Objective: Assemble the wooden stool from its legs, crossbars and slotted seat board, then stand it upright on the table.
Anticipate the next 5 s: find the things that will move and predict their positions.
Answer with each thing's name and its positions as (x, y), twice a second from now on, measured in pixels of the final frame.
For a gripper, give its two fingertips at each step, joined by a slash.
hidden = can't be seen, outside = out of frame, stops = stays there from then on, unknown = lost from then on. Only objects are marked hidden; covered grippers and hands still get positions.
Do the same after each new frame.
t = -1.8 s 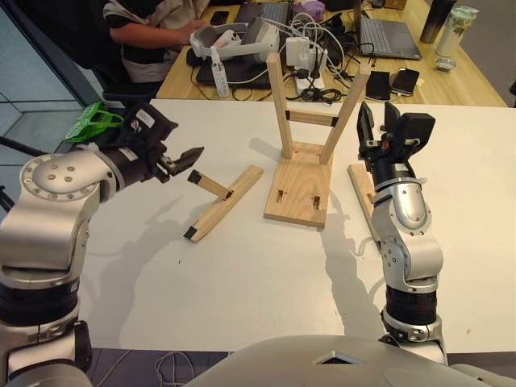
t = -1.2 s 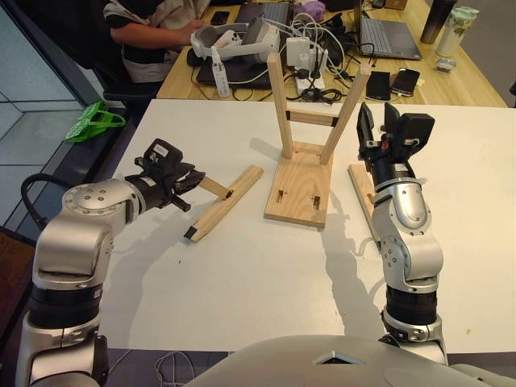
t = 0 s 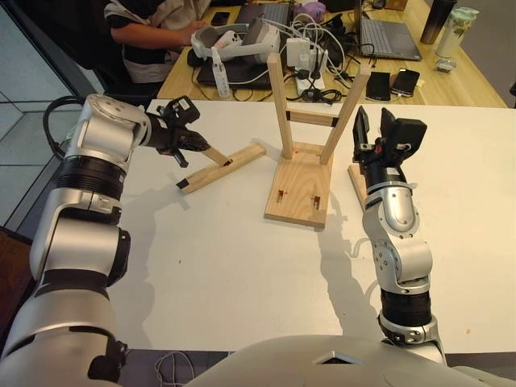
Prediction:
wooden leg with crossbar: (219, 164) (204, 114) (239, 87) (273, 61) (298, 46) (308, 49) (313, 55) (295, 59) (329, 86) (360, 142) (370, 172)
left gripper: (206, 141)/(210, 147) (177, 97)/(182, 103) (200, 67)/(207, 77) (223, 37)/(231, 51) (241, 20)/(250, 37) (251, 27)/(259, 44) (258, 36)/(267, 51) (261, 27)/(272, 49) (178, 59)/(190, 77) (177, 92)/(191, 96) (184, 106)/(199, 103)
right gripper: (360, 106)/(384, 107) (347, 94)/(369, 99) (339, 58)/(361, 63) (331, 22)/(353, 27) (327, 7)/(348, 12) (331, 17)/(350, 21) (326, 28)/(346, 33) (303, 36)/(323, 42) (340, 72)/(359, 77) (372, 132)/(387, 137) (384, 166)/(397, 169)

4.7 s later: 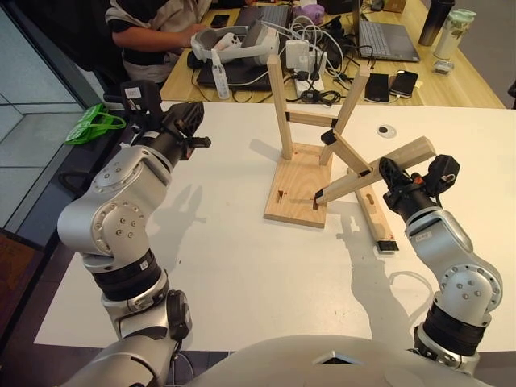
wooden leg with crossbar: (370, 166) (370, 168) (371, 159) (361, 152) (350, 151) (344, 144) (350, 139) (353, 139) (351, 140) stops
slotted wooden leg: (372, 207) (372, 207) (372, 207) (372, 207) (372, 207) (372, 207) (372, 207) (372, 207) (370, 208) (366, 211) (362, 214)
wooden seat board with two legs: (306, 155) (310, 153) (323, 150) (315, 147) (303, 145) (298, 141) (302, 136) stops
left gripper: (187, 103)/(202, 102) (184, 105)/(199, 102) (185, 102)/(200, 98) (194, 94)/(209, 92) (201, 87)/(216, 84) (201, 84)/(216, 81) (200, 84)/(215, 79) (203, 83)/(219, 80) (206, 99)/(223, 97) (203, 139)/(219, 138) (201, 180)/(215, 179)
right gripper: (382, 158)/(396, 162) (383, 162)/(398, 165) (382, 151)/(400, 154) (367, 144)/(387, 146) (354, 141)/(374, 143) (349, 135)/(370, 136) (375, 96)/(398, 99) (394, 54)/(419, 56) (370, 91)/(392, 90) (364, 154)/(392, 151) (359, 217)/(392, 212)

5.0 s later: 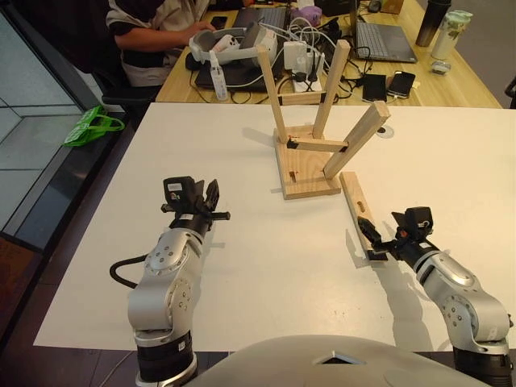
slotted wooden leg: (362, 214) (374, 208) (401, 192) (377, 140) (353, 89) (328, 37) (298, 51) (269, 123) (260, 136) stops
left gripper: (201, 180)/(215, 179) (256, 169)/(268, 170) (285, 160)/(298, 164) (277, 106)/(296, 110) (270, 53)/(295, 55) (262, 0)/(294, 0) outside (245, 100)/(265, 96) (235, 103)/(254, 99) (231, 108)/(248, 104) (233, 111)/(250, 107)
right gripper: (359, 217)/(392, 212) (356, 227)/(385, 223) (395, 210)/(416, 209) (374, 170)/(400, 158) (352, 130)/(383, 107) (331, 90)/(367, 56) (349, 93)/(386, 56) (360, 155)/(385, 147) (349, 163)/(371, 160) stops

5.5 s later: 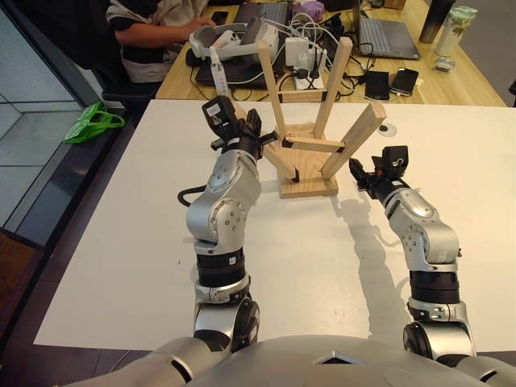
wooden leg with crossbar: (345, 141) (331, 147) (323, 148) (315, 150) (310, 152) (310, 152) (311, 151) (312, 150) (314, 149) (321, 150) (333, 150)
slotted wooden leg: (264, 141) (252, 139) (249, 141) (245, 143) (244, 145) (244, 145) (244, 145) (245, 145) (247, 145) (253, 147) (266, 156)
wooden seat board with two legs: (305, 133) (302, 135) (295, 136) (288, 137) (283, 138) (283, 138) (283, 138) (283, 138) (284, 138) (288, 138) (293, 143)
left gripper: (237, 114)/(254, 109) (231, 110)/(248, 106) (229, 115)/(247, 112) (227, 120)/(245, 117) (227, 123)/(246, 121) (219, 104)/(250, 101) (206, 83)/(242, 78) (218, 100)/(249, 97) (219, 103)/(249, 100) (227, 106)/(256, 104) (247, 111)/(273, 113)
right gripper: (351, 159)/(373, 156) (352, 157)/(373, 156) (340, 114)/(366, 111) (328, 70)/(358, 65) (304, 44)/(335, 31) (281, 99)/(309, 83) (257, 145)/(277, 123) (259, 141)/(276, 123) (262, 136)/(279, 116) (277, 135)/(296, 118) (315, 133)/(339, 125)

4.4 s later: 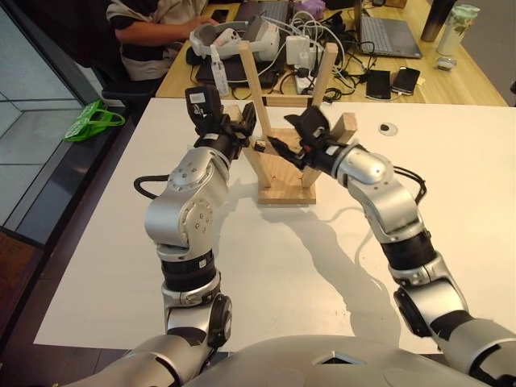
wooden leg with crossbar: (318, 150) (333, 150) (333, 151) (332, 152) (331, 155) (331, 156) (330, 155) (331, 152) (334, 148) stops
slotted wooden leg: (249, 145) (266, 156) (265, 156) (264, 156) (262, 156) (261, 154) (258, 152) (260, 151) (264, 151) stops
left gripper: (222, 105)/(252, 102) (246, 111)/(272, 113) (250, 112)/(277, 113) (249, 111)/(271, 112) (246, 111)/(265, 111) (246, 105)/(268, 106) (213, 40)/(249, 40) (182, 32)/(222, 31) (166, 84)/(200, 83) (154, 127)/(181, 125) (162, 128)/(175, 128)
right gripper: (267, 136)/(284, 117) (319, 131)/(343, 123) (300, 140)/(322, 133) (290, 146)/(312, 138) (286, 160)/(306, 149) (284, 170)/(303, 158) (355, 68)/(385, 63) (403, 36)/(434, 37) (402, 97)/(424, 99) (402, 145)/(416, 148) (404, 142)/(411, 143)

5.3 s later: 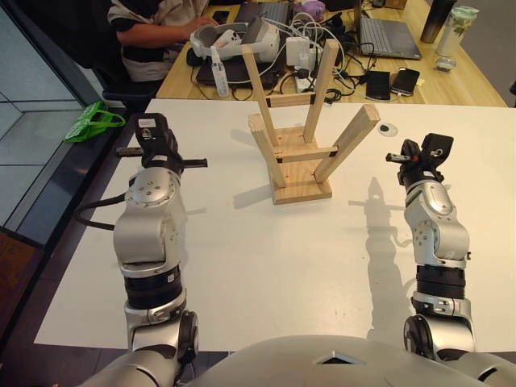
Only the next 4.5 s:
wooden leg with crossbar: (336, 145) (337, 149) (339, 151) (367, 142) (387, 134) (389, 138) (382, 135) (377, 131) (377, 133) (374, 146)
slotted wooden leg: (268, 150) (270, 152) (273, 157) (331, 167) (370, 173) (375, 180) (372, 177) (368, 172) (367, 173) (367, 149)
wooden seat board with two legs: (296, 137) (297, 139) (297, 142) (303, 153) (314, 160) (318, 160) (311, 161) (307, 162) (307, 163) (303, 159)
left gripper: (167, 129)/(171, 129) (231, 120)/(235, 120) (256, 128)/(260, 129) (310, 111)/(314, 115) (205, 39)/(229, 40) (138, 44)/(164, 46) (167, 81)/(185, 86) (189, 124)/(206, 130) (204, 147)/(221, 154) (203, 136)/(220, 143)
right gripper: (405, 140)/(409, 139) (376, 133)/(380, 132) (370, 128)/(375, 126) (435, 50)/(449, 49) (445, 37)/(460, 31) (422, 127)/(431, 118) (426, 152)/(436, 149) (382, 186)/(393, 180) (343, 207)/(357, 198) (335, 182)/(350, 179)

